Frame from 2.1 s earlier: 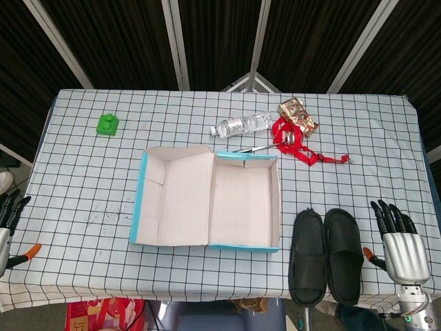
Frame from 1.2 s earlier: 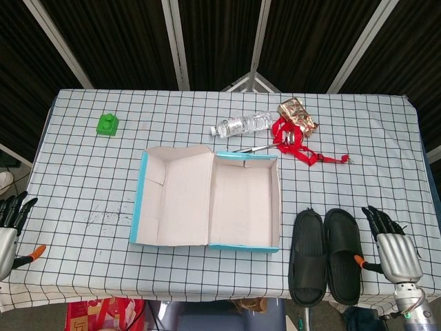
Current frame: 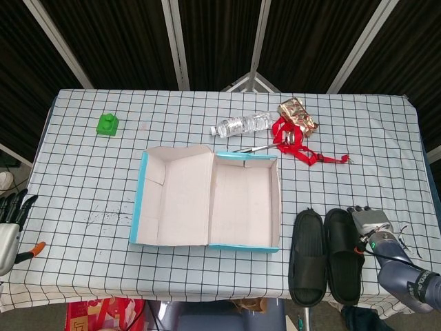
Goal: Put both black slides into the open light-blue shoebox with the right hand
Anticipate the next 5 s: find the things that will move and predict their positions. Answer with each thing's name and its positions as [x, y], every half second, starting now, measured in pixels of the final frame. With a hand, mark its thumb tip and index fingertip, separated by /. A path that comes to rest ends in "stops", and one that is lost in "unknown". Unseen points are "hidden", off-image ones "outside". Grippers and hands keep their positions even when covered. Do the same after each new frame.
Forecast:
black slide sandal: [343, 257] [343, 257] [343, 257] [343, 255] [343, 252] [342, 253] [342, 249] [334, 230] [303, 193] [268, 175] [247, 184]
left robot hand: [45, 243]/[37, 196] [45, 243]/[39, 196] [44, 243]/[36, 196] [43, 243]/[34, 196] [43, 243]/[34, 196] [43, 243]/[34, 196] [42, 243]/[33, 196] [40, 242]/[31, 195] [40, 241]/[30, 194] [38, 240]/[27, 193] [36, 238]/[23, 192]
right robot hand: [355, 248]/[347, 209] [357, 251]/[350, 212] [355, 253]/[348, 212] [352, 251]/[345, 211] [349, 247]/[342, 209] [346, 244]/[341, 210] [346, 238]/[343, 206] [341, 222]/[338, 188] [316, 195]/[312, 156] [283, 183]/[280, 142] [261, 191]/[260, 152]

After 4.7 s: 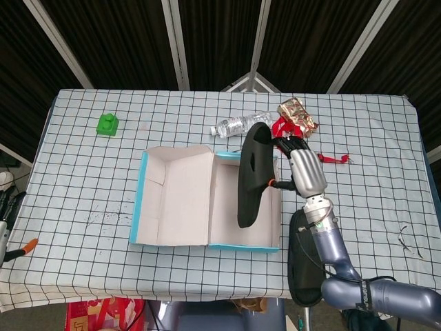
black slide sandal: [255, 174] [242, 190] [238, 195] [233, 200] [226, 203] [226, 208] [228, 212] [225, 214] [226, 210] stops
light-blue shoebox: [208, 199] [208, 199] [208, 200] [208, 202] [207, 204] [207, 208] [206, 211] [204, 216] [205, 212] stops
right robot hand: [269, 182]/[268, 142] [255, 197]/[255, 159] [251, 201]/[250, 165] [245, 204]/[244, 170] [237, 206]/[236, 173] [236, 211]/[233, 179] [235, 214]/[232, 182] [232, 215]/[228, 183] [234, 210]/[229, 178] stops

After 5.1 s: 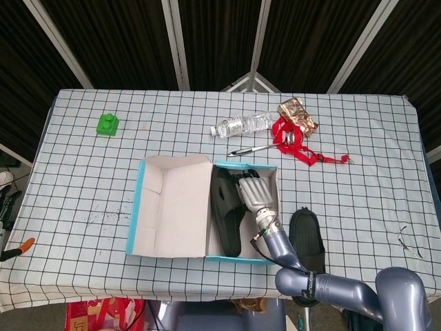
left robot hand: [34, 239]/[21, 191] [34, 239]/[21, 192] [34, 239]/[21, 192] [34, 239]/[21, 192] [34, 239]/[21, 192] [33, 238]/[18, 192] [30, 238]/[14, 191] [26, 236]/[5, 191] [24, 236]/[0, 191] stops
right robot hand: [235, 209]/[231, 177] [234, 210]/[230, 171] [235, 210]/[230, 170] [236, 209]/[230, 169] [238, 207]/[232, 165] [252, 207]/[246, 162] [298, 206]/[296, 157] [344, 246]/[346, 195] [352, 286]/[355, 237] [336, 298]/[338, 249] [324, 298]/[326, 250]

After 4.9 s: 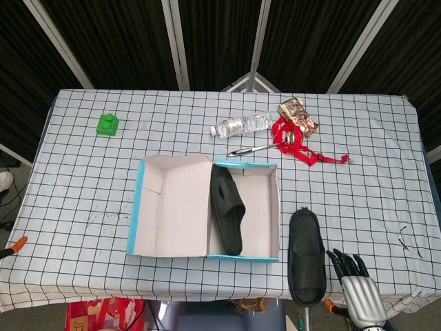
black slide sandal: [307, 258] [307, 258] [307, 258] [305, 256] [305, 255] [305, 257] [303, 255] [308, 248] [305, 224] [276, 203] [230, 202]
right robot hand: [325, 299]/[327, 251] [319, 294]/[321, 248] [312, 292]/[318, 244] [308, 288]/[307, 244] [306, 288]/[303, 248] [304, 289]/[300, 251] [302, 287]/[301, 252] [307, 280]/[309, 247] [305, 258]/[310, 221] [279, 238]/[284, 198] [236, 234]/[238, 193]

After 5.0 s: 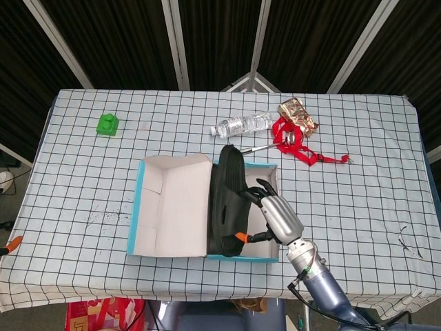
black slide sandal: [230, 202] [233, 211] [234, 214] [235, 213] [237, 213] [242, 212] [246, 212] [249, 213] [251, 213] stops
light-blue shoebox: [206, 209] [206, 209] [206, 209] [206, 209] [205, 209] [206, 209] [208, 209] [209, 210] [211, 211] [213, 213] [215, 216]
right robot hand: [236, 234]/[238, 193] [235, 238]/[241, 200] [234, 236]/[242, 200] [232, 233]/[242, 198] [233, 233]/[244, 200] [240, 235]/[251, 205] [246, 238]/[256, 208] [249, 241]/[258, 210] [253, 241]/[261, 211] [256, 242]/[263, 211] [258, 243]/[262, 208]

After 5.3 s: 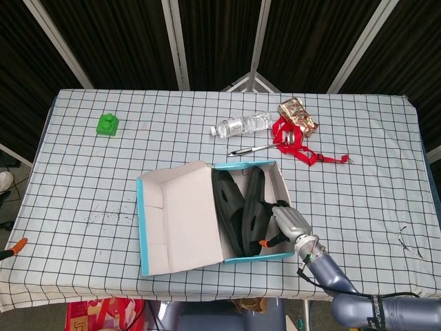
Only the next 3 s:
black slide sandal: [230, 212] [232, 210] [235, 210] [239, 210] stops
black slide sandal: [256, 212] [258, 210] [261, 210] [266, 210] stops
left robot hand: [27, 239]/[10, 192] [27, 239]/[10, 192] [27, 239]/[10, 192] [28, 239]/[10, 192] [28, 239]/[11, 192] [29, 239]/[13, 192] [33, 239]/[19, 192]
right robot hand: [260, 242]/[261, 203] [263, 239]/[260, 197] [267, 240]/[265, 195] [277, 241]/[271, 193] [284, 225]/[284, 173] [329, 217]/[330, 166] [373, 232]/[373, 190]

